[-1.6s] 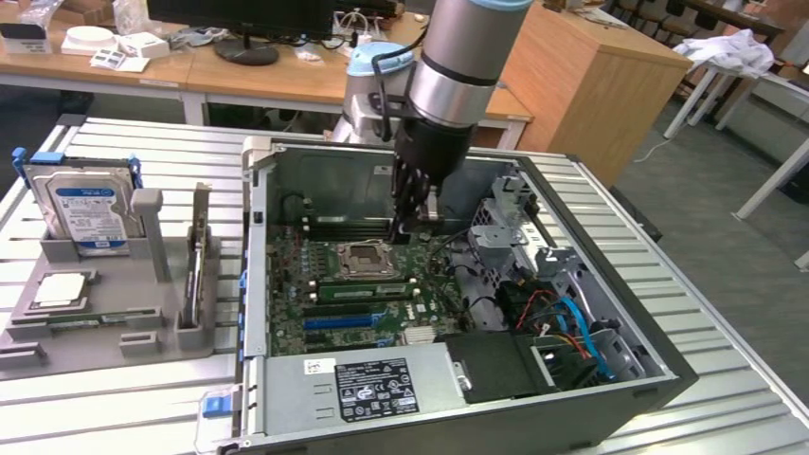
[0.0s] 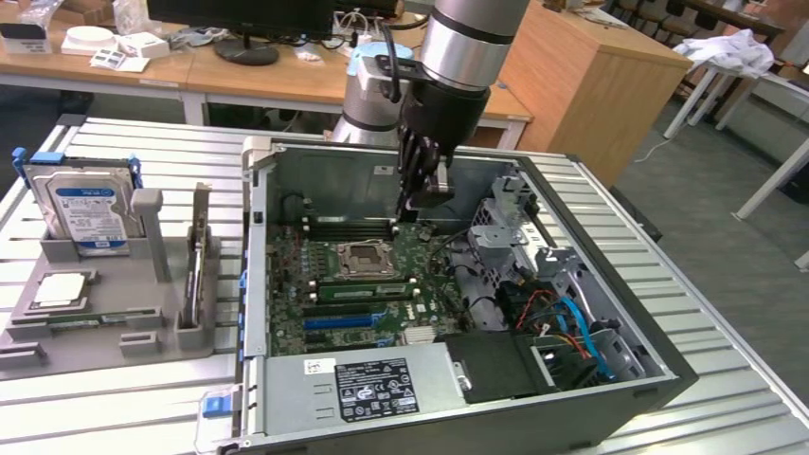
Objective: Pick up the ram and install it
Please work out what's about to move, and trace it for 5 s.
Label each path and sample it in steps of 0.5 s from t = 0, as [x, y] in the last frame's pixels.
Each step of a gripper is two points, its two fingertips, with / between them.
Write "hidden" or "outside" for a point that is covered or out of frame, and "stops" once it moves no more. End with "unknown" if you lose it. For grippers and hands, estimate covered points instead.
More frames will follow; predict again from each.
gripper: [403, 215]/[404, 220] [403, 215]/[404, 220] [404, 217]/[404, 218] [404, 217]/[404, 218] [404, 217]/[404, 218] [404, 218]/[404, 218] [411, 218]/[411, 218] [419, 218]/[419, 218] [423, 218]/[423, 218] stops

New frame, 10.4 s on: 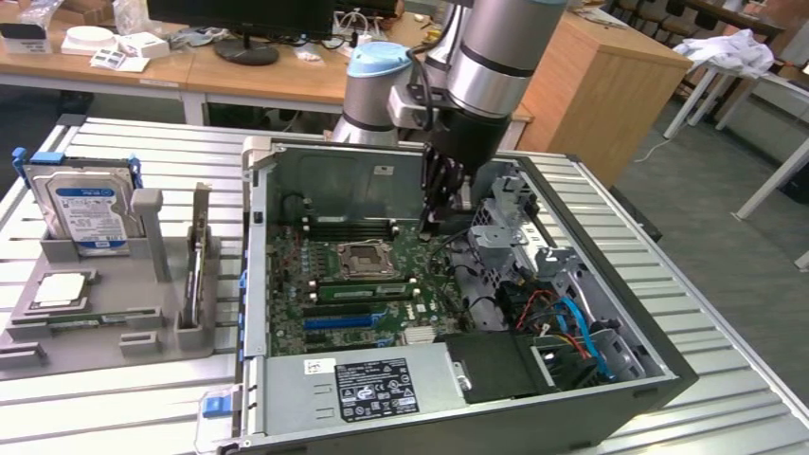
gripper: [426, 231]/[426, 231] [425, 235]/[425, 235] [424, 237]/[424, 237] [423, 238]/[423, 239] [423, 240]/[423, 240] [422, 242]/[422, 242] [421, 245]/[421, 245] [420, 248]/[420, 248] [419, 250]/[419, 250] stops

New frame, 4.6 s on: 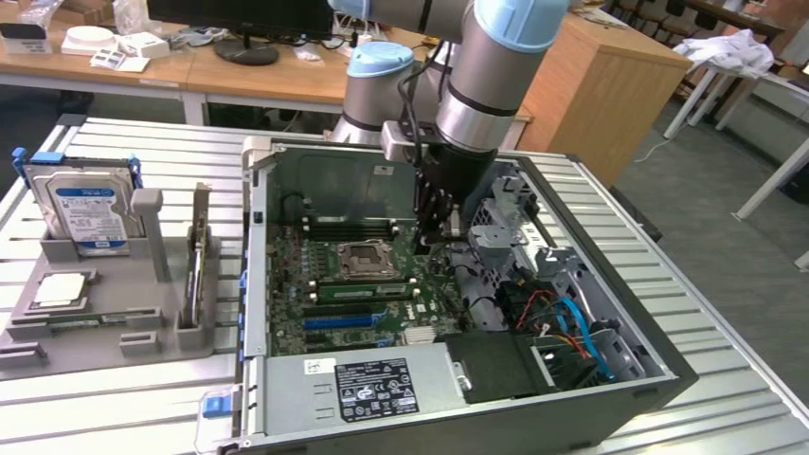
gripper: [419, 253]/[419, 253] [418, 255]/[418, 255] [417, 256]/[417, 256] [417, 258]/[417, 258] [416, 260]/[416, 260] [415, 262]/[415, 262] [414, 265]/[414, 265] [414, 267]/[414, 267] stops

